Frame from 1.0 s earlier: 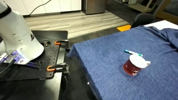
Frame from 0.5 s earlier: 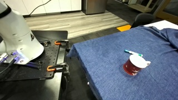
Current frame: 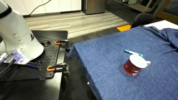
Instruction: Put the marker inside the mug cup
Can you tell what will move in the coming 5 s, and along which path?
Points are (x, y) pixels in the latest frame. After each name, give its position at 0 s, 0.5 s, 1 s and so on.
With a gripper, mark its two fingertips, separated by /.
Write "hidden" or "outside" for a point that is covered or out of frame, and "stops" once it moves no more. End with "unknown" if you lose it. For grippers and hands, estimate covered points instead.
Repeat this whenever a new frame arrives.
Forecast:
gripper: outside outside (143, 2)/outside (141, 18)/(138, 12) (136, 33)/(134, 26) (134, 36)/(133, 29) (134, 39)/(133, 32) (134, 46)/(133, 39) (135, 52)/(133, 44) (135, 55)/(134, 48) (134, 55)/(134, 51)

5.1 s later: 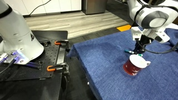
green and white marker: (133, 53) (135, 51) (136, 43) (135, 39) (137, 40) (146, 43) (150, 45) (150, 46) (154, 49) (157, 54) (147, 60)
gripper: (134, 55)/(134, 52) (136, 52)/(135, 50) (137, 45)/(136, 43) (136, 41)/(136, 39) (136, 41)/(136, 39) (146, 45)/(147, 44) (151, 46)/(153, 46) (145, 46)/(148, 47) (154, 50)/(157, 50) (154, 56)/(158, 56) (150, 60)/(153, 60)

